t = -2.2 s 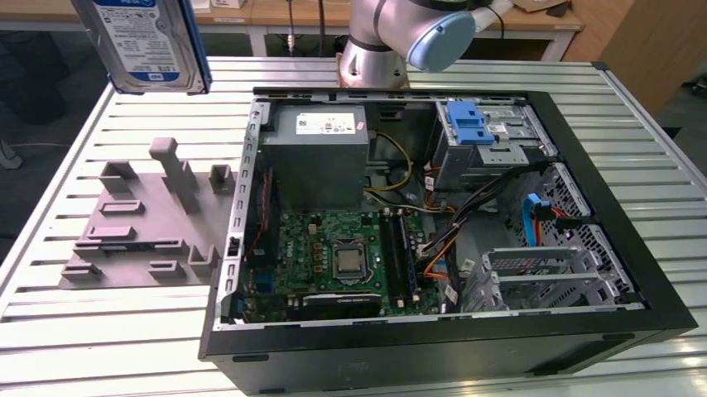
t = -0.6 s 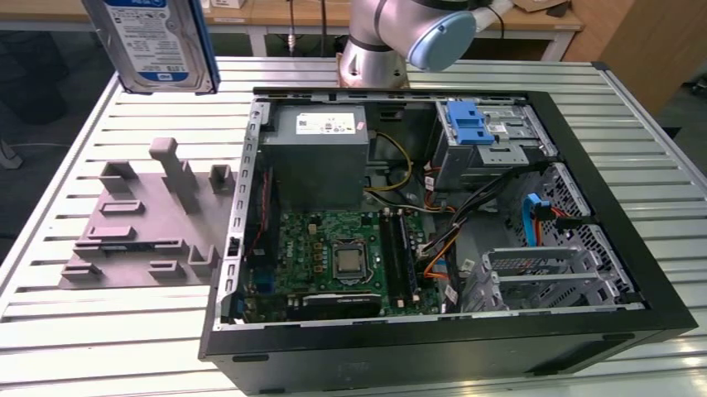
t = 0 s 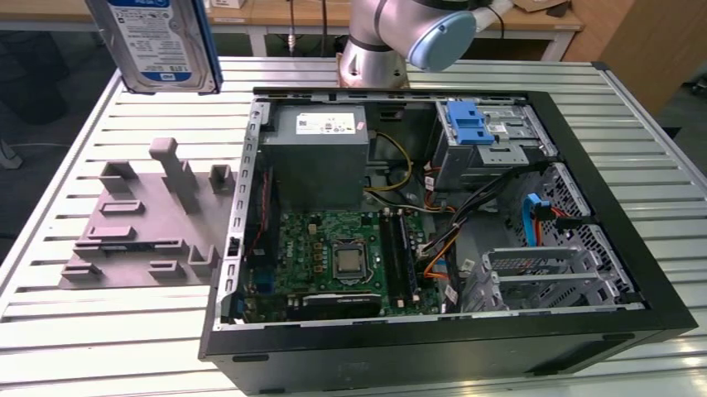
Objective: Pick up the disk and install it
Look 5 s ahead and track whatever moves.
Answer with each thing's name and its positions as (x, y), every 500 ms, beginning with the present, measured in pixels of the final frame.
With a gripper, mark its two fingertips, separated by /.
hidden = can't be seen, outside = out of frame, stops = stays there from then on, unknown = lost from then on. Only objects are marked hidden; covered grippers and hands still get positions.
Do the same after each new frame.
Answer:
hard disk in blue caddy: (155, 25) (157, 25) (159, 25) (162, 25) (165, 25) (165, 28) (165, 32) (166, 35) (172, 35) (177, 35) (181, 35)
robot gripper: outside outside outside outside outside outside (109, 4)/(114, 0) (110, 7)/(116, 2) (116, 8)/(122, 2) (122, 9)/(128, 2) (126, 9)/(132, 2)

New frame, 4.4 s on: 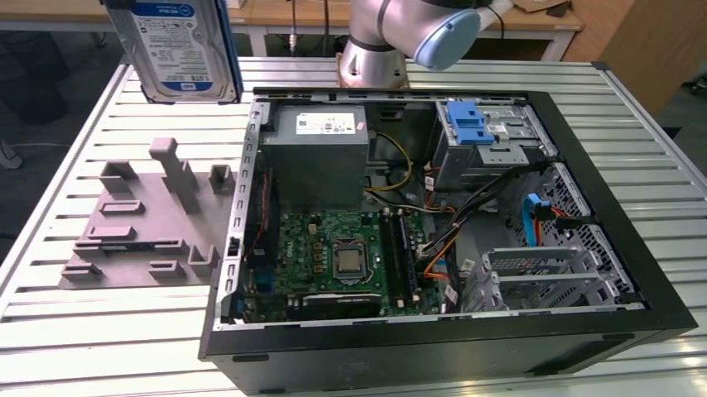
hard disk in blue caddy: (177, 35) (180, 35) (184, 35) (185, 37) (183, 40) (183, 43) (186, 44) (189, 44) (197, 45) stops
robot gripper: (122, 9)/(127, 2) (126, 9)/(131, 2) (130, 9)/(135, 2) (130, 11)/(136, 4) (129, 14)/(134, 7) (128, 17)/(133, 9) (131, 17)/(137, 9) (135, 18)/(140, 10) (143, 18)/(148, 11) (147, 19)/(153, 11) (149, 19)/(155, 11)

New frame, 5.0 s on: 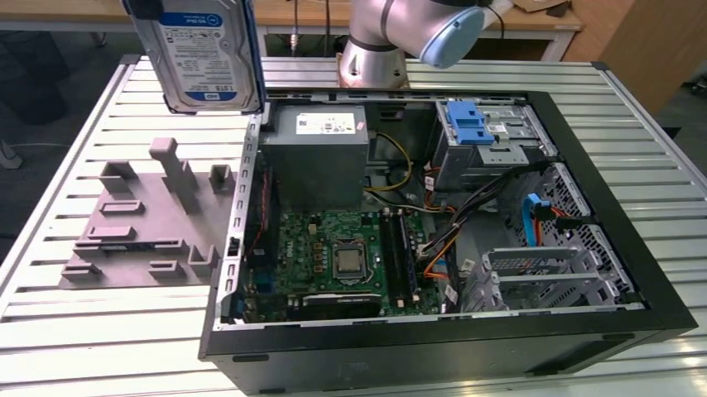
hard disk in blue caddy: (202, 45) (206, 45) (210, 45) (214, 45) (217, 45) (219, 45) (222, 45) stops
robot gripper: (149, 19)/(155, 11) (153, 19)/(159, 11) (158, 19)/(163, 11) (162, 19)/(167, 11) (166, 19)/(171, 11) (168, 19)/(173, 11) (171, 19)/(175, 11) stops

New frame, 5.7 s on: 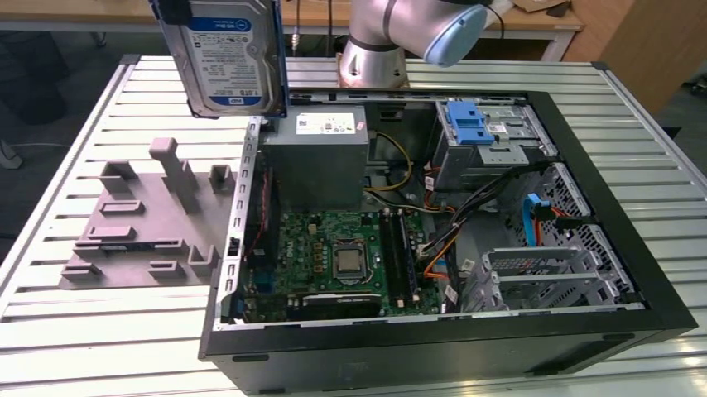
hard disk in blue caddy: (229, 50) (230, 50) (232, 50) (233, 50) (239, 50) (242, 50) (243, 50) (244, 50) stops
robot gripper: (178, 23)/(182, 15) (180, 23)/(184, 15) (182, 23)/(186, 15) (183, 23)/(188, 15) (190, 23)/(195, 15) (194, 23)/(199, 15) (196, 23)/(200, 15) (196, 23)/(200, 15) (197, 23)/(202, 15) stops

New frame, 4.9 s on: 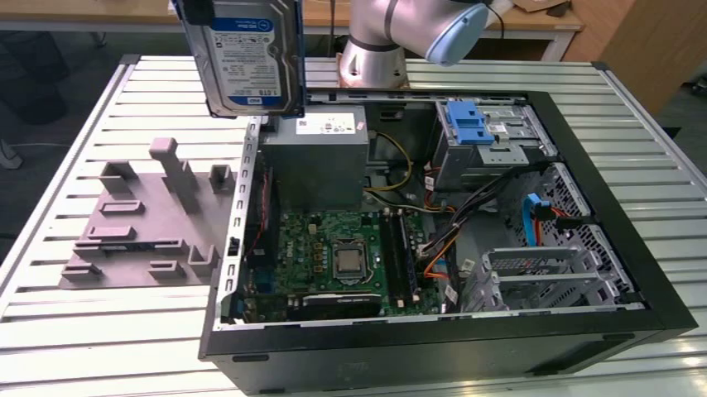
hard disk in blue caddy: (249, 50) (251, 50) (254, 50) (255, 50) (256, 50) (257, 50) (259, 50) (260, 50) stops
robot gripper: (201, 24)/(205, 17) (204, 24)/(208, 17) (206, 24)/(211, 17) (208, 24)/(212, 17) (209, 24)/(214, 17) (211, 24)/(215, 17) (213, 24)/(216, 17) (215, 24)/(218, 17) (216, 24)/(220, 17) stops

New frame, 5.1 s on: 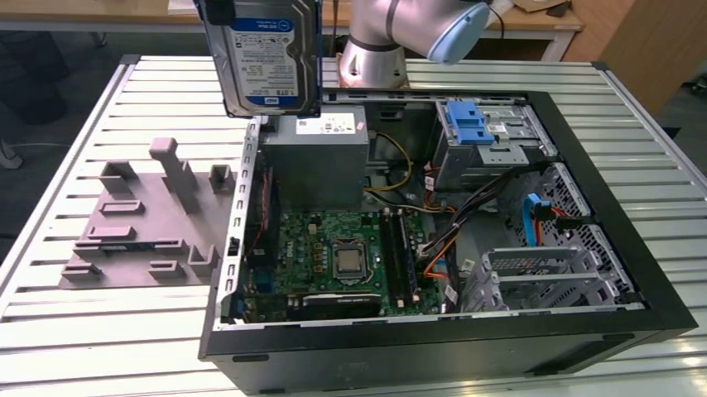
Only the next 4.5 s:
hard disk in blue caddy: (266, 50) (272, 50) (279, 52) (288, 54) (296, 56) (304, 58) (310, 61) (316, 64) (328, 66) (341, 67)
robot gripper: (222, 24)/(225, 17) (228, 25)/(232, 17) (236, 26)/(239, 19) (245, 29)/(248, 21) (254, 31)/(257, 24) (263, 34)/(266, 26) (270, 37)/(272, 29) (275, 40)/(277, 32) (289, 42)/(290, 34) (304, 43)/(305, 35)

